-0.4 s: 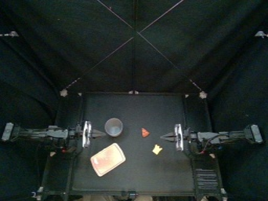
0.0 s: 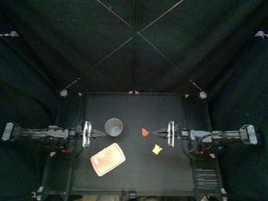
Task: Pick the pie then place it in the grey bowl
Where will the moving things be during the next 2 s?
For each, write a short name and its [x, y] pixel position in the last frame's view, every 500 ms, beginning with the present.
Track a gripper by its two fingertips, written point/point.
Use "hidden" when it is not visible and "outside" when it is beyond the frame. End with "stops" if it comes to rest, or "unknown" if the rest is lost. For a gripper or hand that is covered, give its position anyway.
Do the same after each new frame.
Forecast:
right gripper: [153, 133]/[153, 134] [142, 129]/[142, 132] [145, 130]/[142, 134] [147, 132]/[142, 135] [148, 133]/[142, 136]

